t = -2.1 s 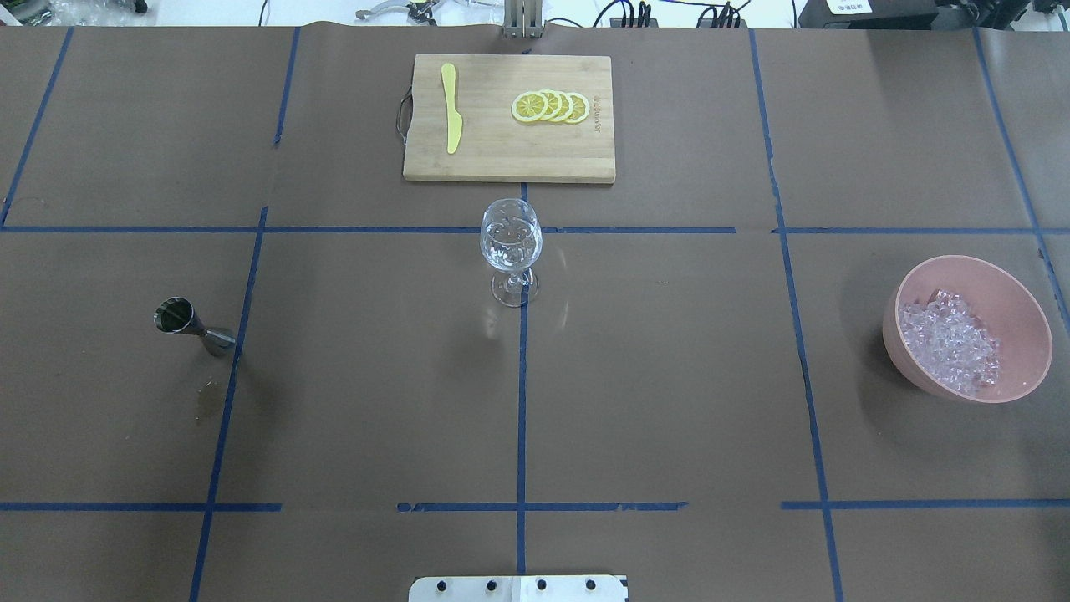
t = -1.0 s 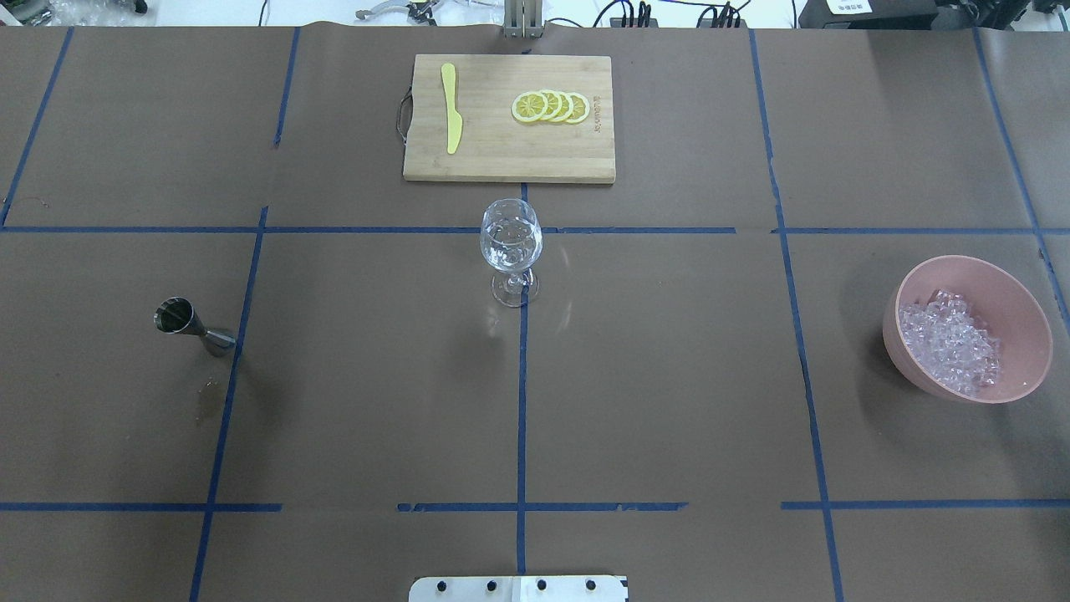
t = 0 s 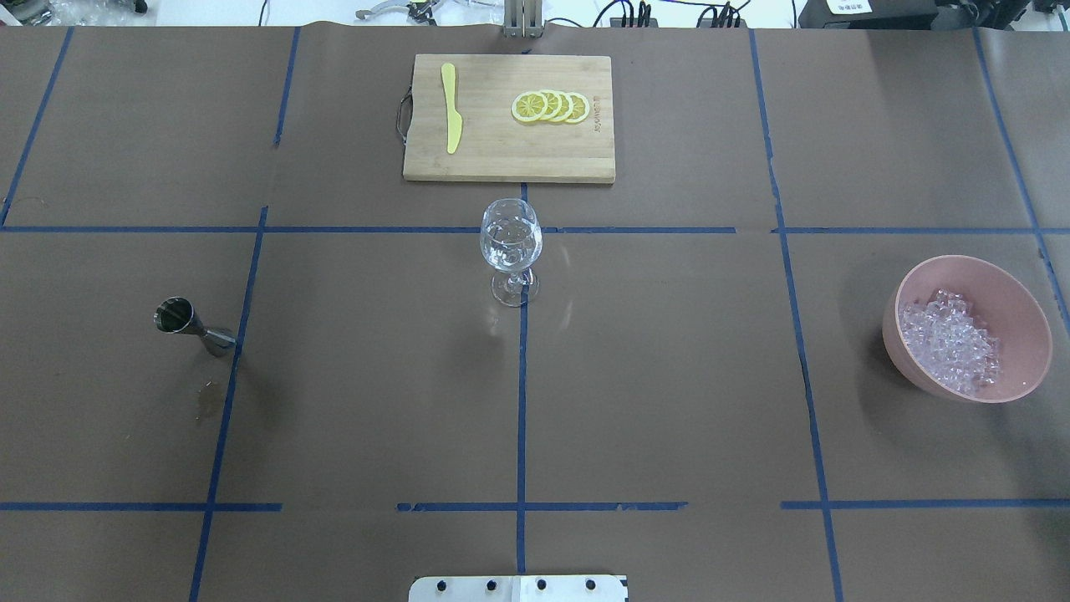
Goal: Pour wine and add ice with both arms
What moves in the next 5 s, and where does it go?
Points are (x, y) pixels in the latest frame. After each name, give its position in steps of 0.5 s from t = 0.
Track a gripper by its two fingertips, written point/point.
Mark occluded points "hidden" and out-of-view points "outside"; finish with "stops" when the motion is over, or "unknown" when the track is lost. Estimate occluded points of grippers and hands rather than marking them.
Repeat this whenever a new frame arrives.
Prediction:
robot's left gripper: outside outside (44, 136)/(109, 159) (81, 220)/(152, 234) (82, 257)/(156, 268) (116, 292)/(188, 304) (148, 314)/(215, 325) (162, 327)/(226, 336) (165, 328)/(225, 337) (185, 326)/(225, 332) (184, 326)/(226, 332)

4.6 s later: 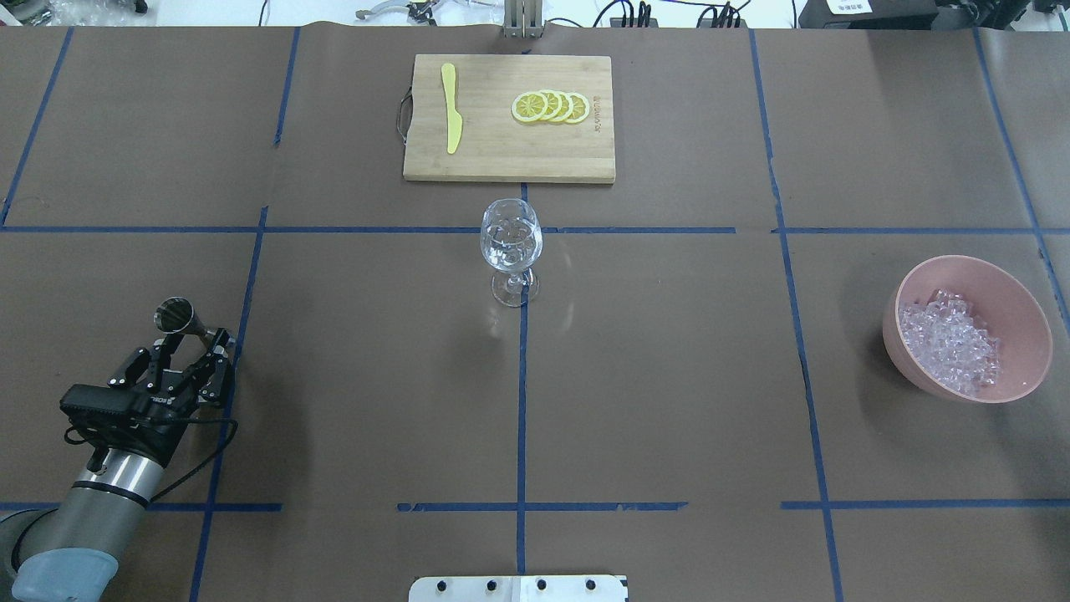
steel jigger: (194, 328) (194, 328) (194, 328) (193, 327) (193, 327) (194, 328) (194, 328) (193, 324) (190, 319) (187, 313) (194, 301)
robot's left gripper: (186, 327)/(226, 332) (184, 325)/(225, 331) (179, 318)/(220, 323) (176, 314)/(216, 320) (185, 315)/(220, 320) (192, 317)/(224, 321) (199, 318)/(219, 320) (201, 317)/(216, 319) (199, 315)/(214, 316) (195, 306)/(209, 308) (209, 291)/(224, 295)

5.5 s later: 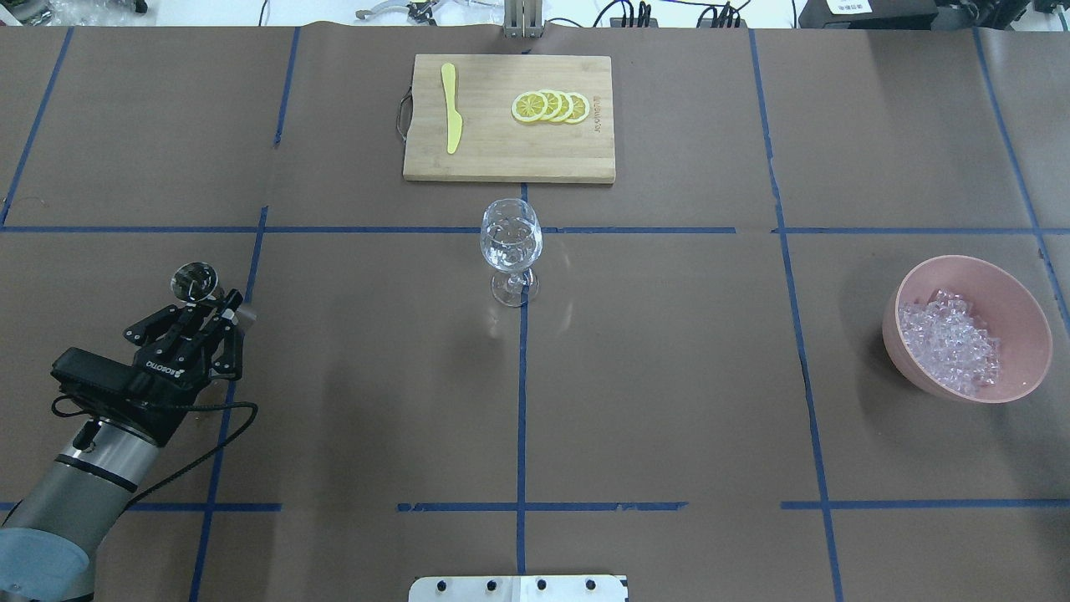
steel jigger: (212, 298) (332, 278) (392, 221) (424, 201) (449, 204) (455, 203) (461, 203) (467, 202) (471, 200) (472, 201) (473, 212)
robot's left gripper: (288, 283)/(302, 292) (360, 276)/(370, 289) (402, 226)/(411, 240) (427, 215)/(436, 229) (446, 219)/(456, 232) (454, 218)/(464, 231) (451, 214)/(461, 228) (448, 198)/(457, 212) (444, 189)/(452, 205) (438, 179)/(444, 196) (449, 196)/(454, 213)

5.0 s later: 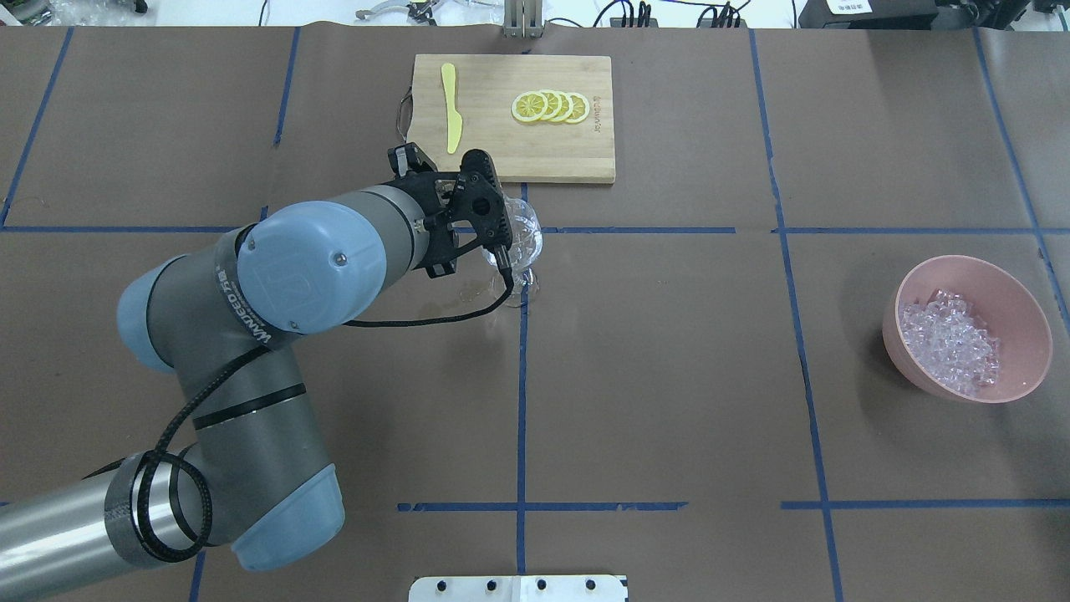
steel jigger: (473, 212) (472, 215) (470, 210) (477, 207) (480, 206) (480, 201) (472, 193) (441, 194) (358, 213) (267, 243) (179, 277)
robot's left gripper: (449, 195)/(454, 212) (450, 202)/(454, 219) (436, 191)/(438, 209) (443, 184)/(443, 202) (444, 184)/(444, 202) (447, 179)/(447, 197) (448, 174)/(452, 192) (416, 189)/(423, 206) (342, 218)/(354, 231) (240, 239)/(254, 248) (192, 273)/(207, 279)

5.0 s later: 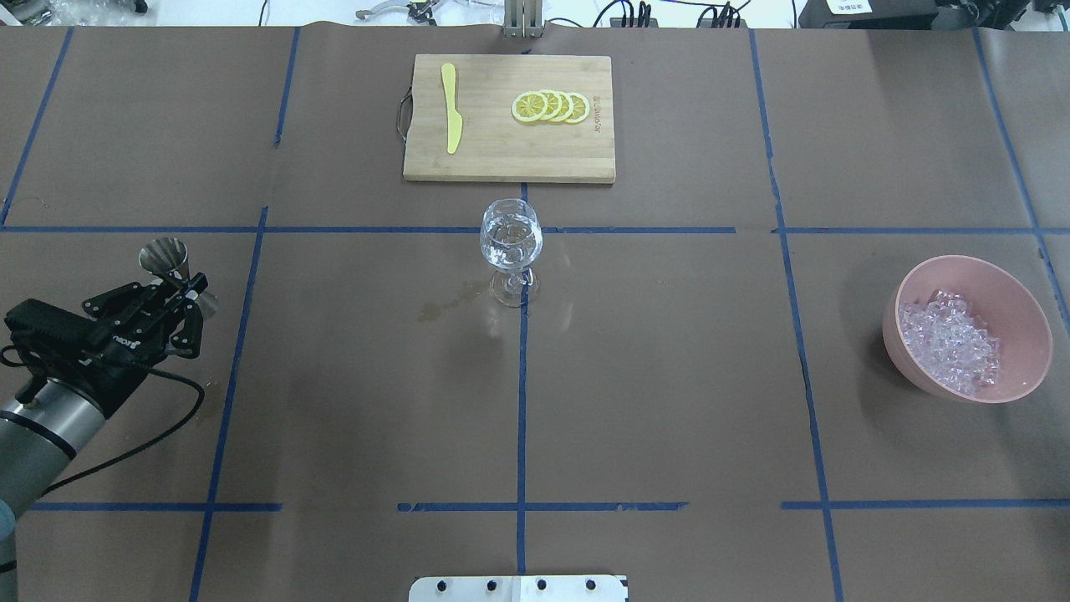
steel jigger: (179, 276) (196, 311) (199, 322) (185, 323) (182, 320) (195, 321) (197, 322) (195, 322) stops
robot's left gripper: (192, 271)/(207, 277) (207, 312)/(221, 315) (211, 320)/(225, 323) (197, 318)/(210, 321) (193, 314)/(207, 317) (209, 315)/(222, 318) (205, 315)/(218, 318) (203, 315)/(217, 318) (205, 318)/(219, 321) (200, 318)/(223, 323) (167, 316)/(228, 326)

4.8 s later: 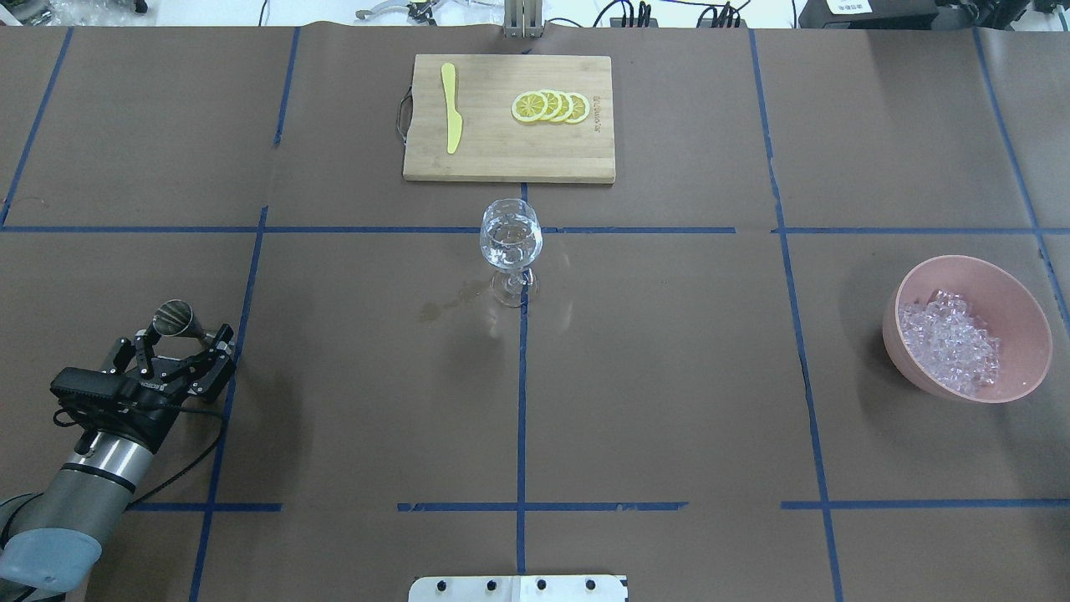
robot's left gripper: (173, 317)/(229, 327) (147, 307)/(210, 318) (134, 280)/(200, 299) (112, 205)/(178, 240) (12, 109)/(79, 160) outside outside outside outside outside outside
robot's right gripper: outside outside outside outside outside outside outside outside outside (1041, 282)/outside (976, 303)/(1046, 304)

